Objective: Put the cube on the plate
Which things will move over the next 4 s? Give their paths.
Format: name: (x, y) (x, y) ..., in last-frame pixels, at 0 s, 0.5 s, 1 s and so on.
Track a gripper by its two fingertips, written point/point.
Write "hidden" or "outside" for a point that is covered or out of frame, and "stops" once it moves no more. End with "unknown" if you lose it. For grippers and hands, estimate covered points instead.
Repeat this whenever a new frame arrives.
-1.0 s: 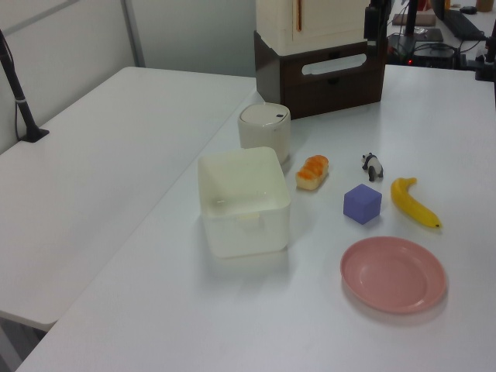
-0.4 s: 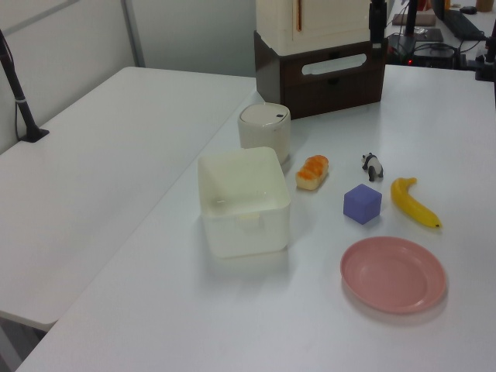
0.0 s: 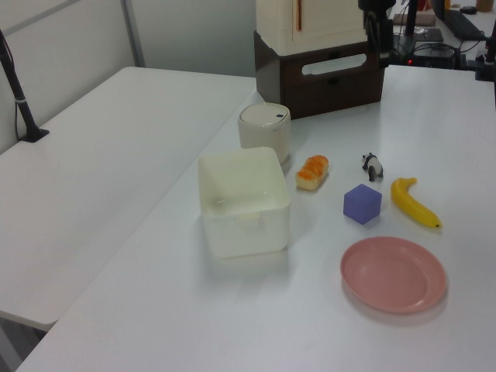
purple cube: (362, 204) (362, 204) (362, 204) (363, 203) (369, 202) (388, 240) (391, 265) stops
gripper: (374, 52)/(383, 67) (365, 102)/(389, 116) (359, 160)/(391, 174) (358, 194)/(384, 203) (363, 191)/(385, 197) (384, 229)/(411, 237) (379, 237)/(423, 254) (344, 151)/(377, 171) (341, 96)/(354, 115)

